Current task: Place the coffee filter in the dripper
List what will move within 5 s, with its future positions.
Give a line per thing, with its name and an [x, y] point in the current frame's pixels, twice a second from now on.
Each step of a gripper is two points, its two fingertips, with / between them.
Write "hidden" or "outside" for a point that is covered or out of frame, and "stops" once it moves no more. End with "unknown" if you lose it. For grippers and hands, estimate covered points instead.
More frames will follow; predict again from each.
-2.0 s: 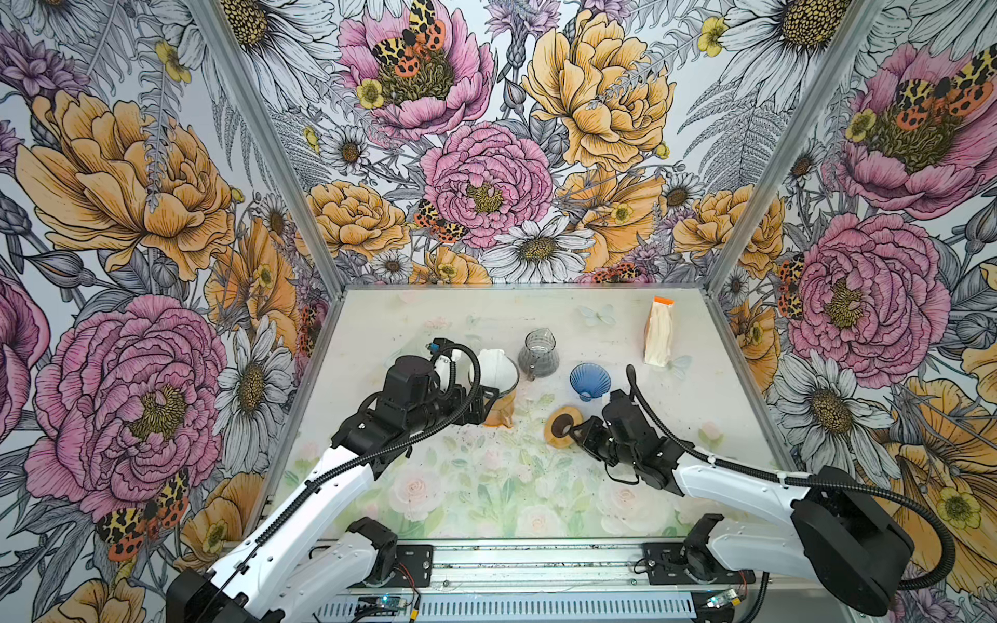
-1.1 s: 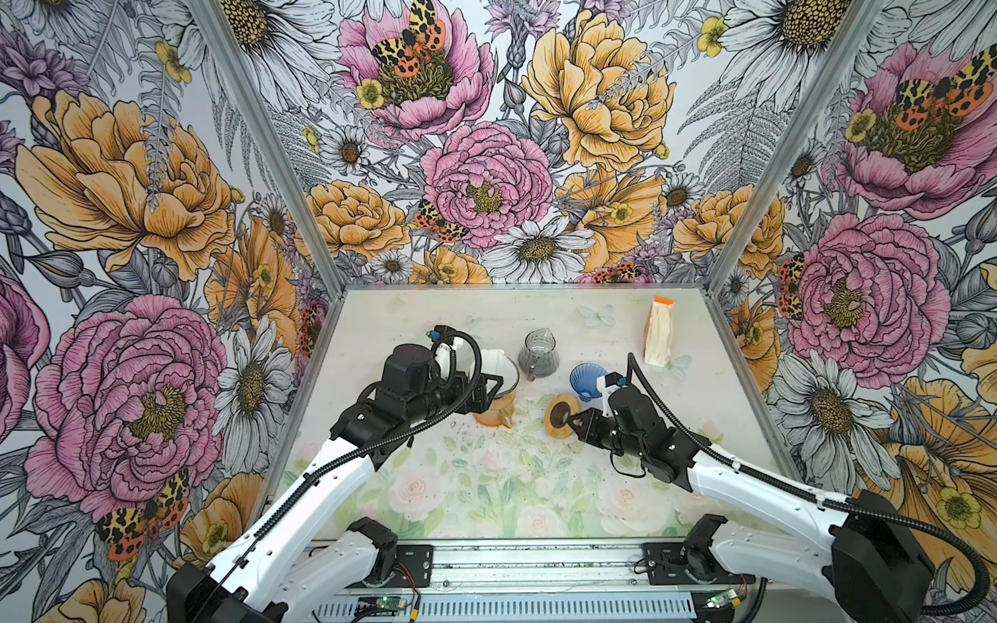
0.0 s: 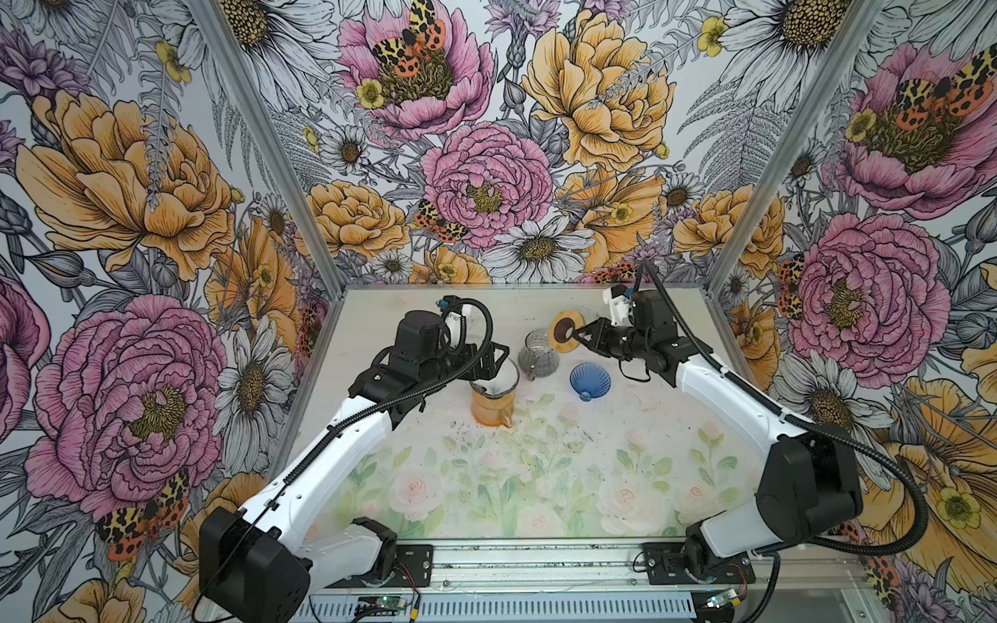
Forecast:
wooden ring holder: [565, 330] [545, 326] [542, 327] [541, 329] [543, 333] [547, 336] stops
robot's right gripper: [574, 334]/[577, 336] [558, 329]/[560, 331] [552, 329]/[553, 331] [550, 331]/[552, 334] [553, 335]/[555, 338] [560, 335]/[563, 340] [567, 332]/[572, 340] [578, 325]/[588, 335] [603, 354]/[621, 362] [596, 383]/[614, 388] [594, 384]/[605, 387]

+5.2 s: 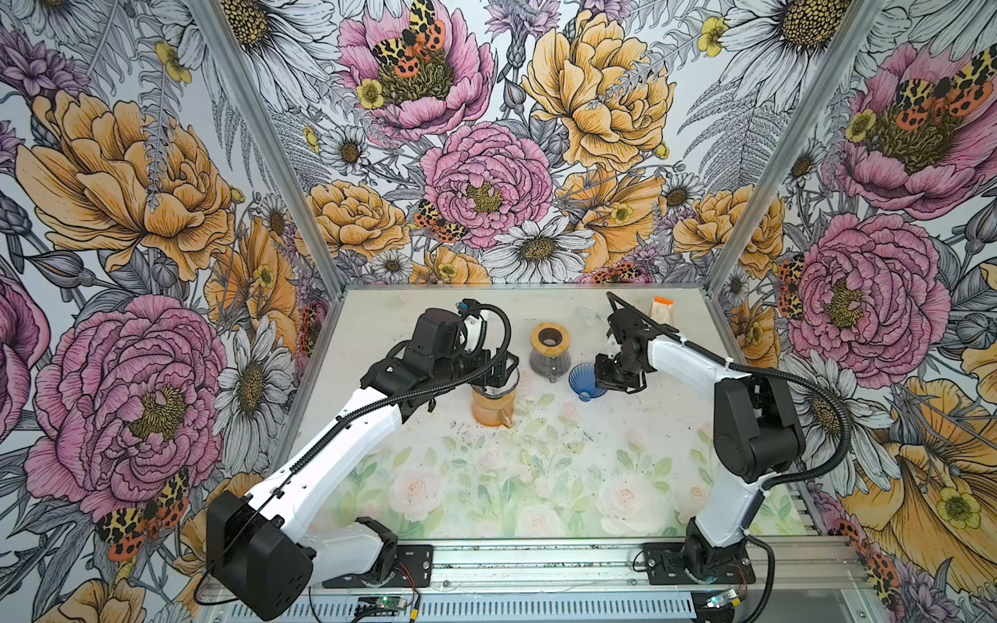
wooden ring holder: [550, 338] [550, 338] [550, 338] [550, 338] [550, 339] [553, 344] [561, 358] [572, 374] stops
clear glass carafe: [548, 358] [548, 358] [548, 358] [548, 358] [549, 358] [551, 360] [557, 370] [566, 380] stops
blue cone dripper: [589, 380] [587, 374] [587, 347] [564, 317] [556, 324] [556, 333] [564, 347] [576, 361] stops
robot's right gripper: [597, 385]/[602, 386] [600, 378]/[602, 379] [597, 352]/[599, 352] [572, 322]/[573, 323] [569, 325]/[570, 326] [567, 335]/[569, 335] [576, 350]/[579, 351] [592, 370]/[595, 371] [588, 357]/[594, 358] [578, 358]/[587, 359] [583, 368]/[591, 368]

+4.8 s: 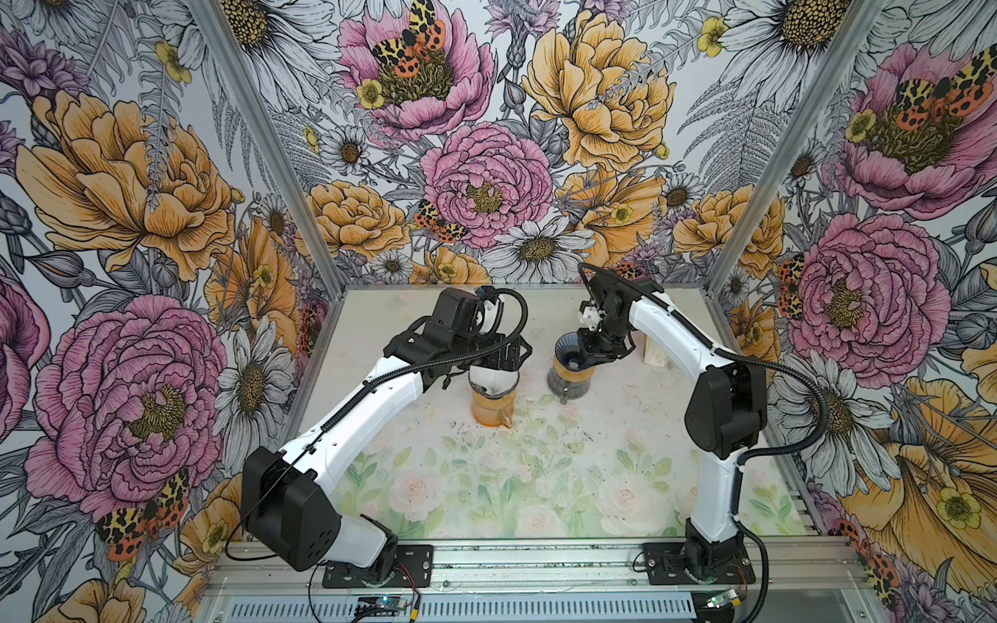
robot's left gripper: [494, 346]/[530, 351] [500, 345]/[535, 351] [519, 338]/[554, 344] [536, 343]/[563, 347] [546, 352]/[568, 354] [553, 350]/[568, 351] [559, 353]/[572, 354] stops

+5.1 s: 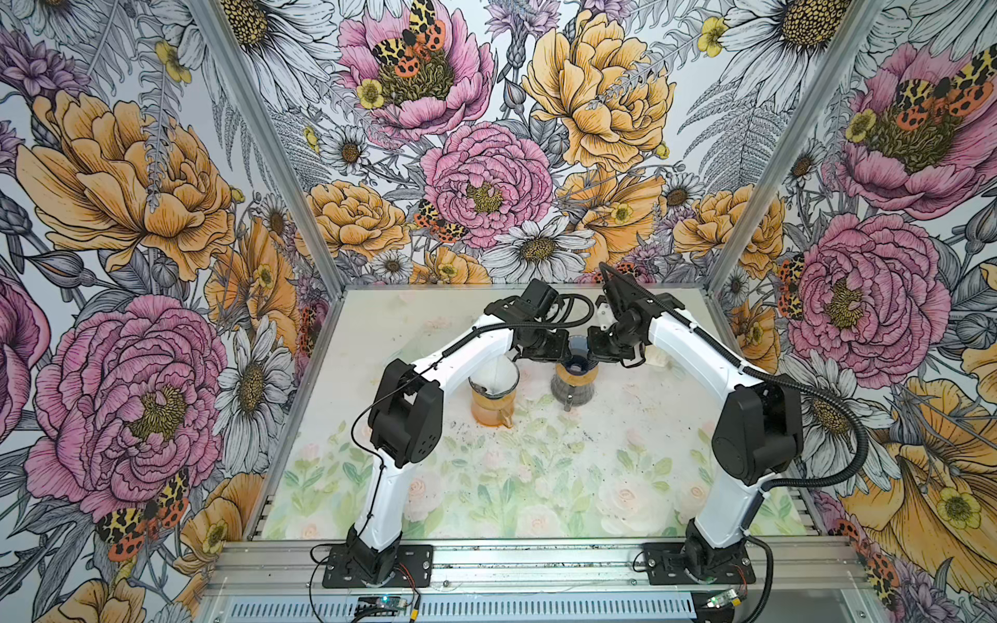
robot's left gripper: [563, 357]/[570, 358] [564, 358]/[571, 358] [564, 358]/[571, 358] [563, 358]/[571, 358] [563, 352]/[573, 351] [556, 354]/[572, 354] [549, 336]/[578, 338] [543, 323]/[579, 330] [534, 336]/[571, 344] stops
robot's right gripper: [590, 357]/[593, 358] [590, 358]/[593, 358] [588, 360]/[591, 360] [587, 360]/[590, 360] [586, 352]/[594, 353] [592, 349]/[600, 350] [599, 339]/[611, 340] [657, 339]/[666, 341] [664, 352]/[669, 354] [655, 348]/[659, 349] [652, 348]/[656, 350]

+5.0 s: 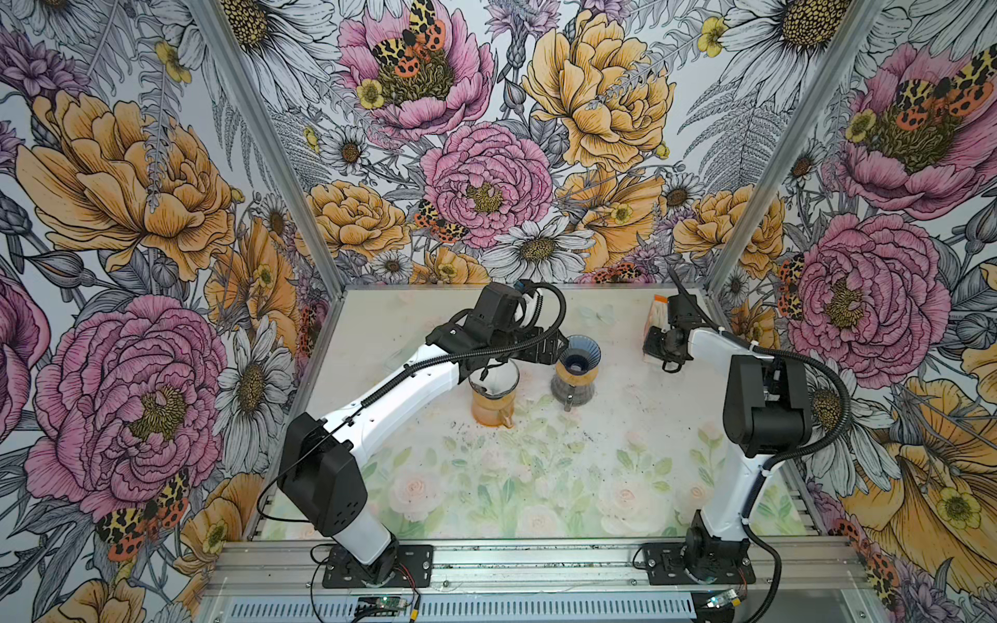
white paper coffee filter: [657, 332] [656, 332] [657, 334] [657, 338] [656, 337] [656, 339] [656, 346] [640, 349] [605, 345] [589, 343] [586, 346]
robot's left gripper: [530, 338]/[567, 344] [531, 339]/[567, 345] [533, 342]/[569, 347] [533, 342]/[569, 347] [533, 343]/[569, 348] [534, 342]/[570, 347] [535, 341]/[571, 348] [540, 330]/[576, 343] [549, 329]/[585, 344] [559, 349]/[592, 361] [561, 348]/[592, 358]
robot's right gripper: [652, 348]/[656, 350] [653, 348]/[653, 348] [657, 351]/[658, 351] [656, 358]/[662, 360] [656, 353]/[662, 356] [658, 352]/[659, 353] [662, 354]/[663, 354] [649, 353]/[650, 353] [609, 356]/[610, 356] [597, 356]/[598, 356] [591, 356]/[591, 356]

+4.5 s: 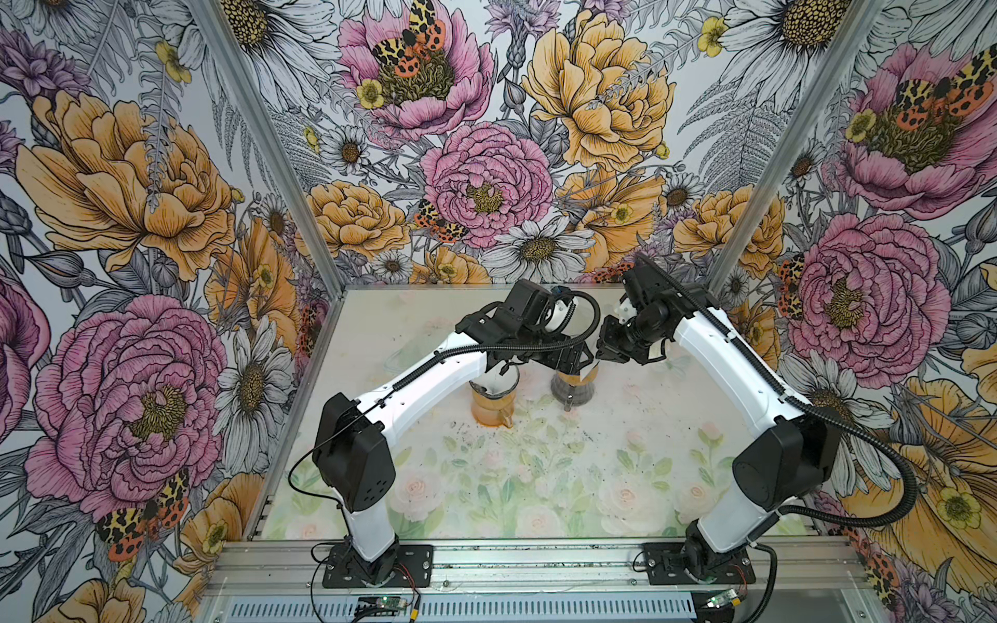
robot's left gripper: [559, 347]/[592, 360] [561, 348]/[593, 358] [552, 345]/[583, 353] [548, 344]/[578, 349] stops

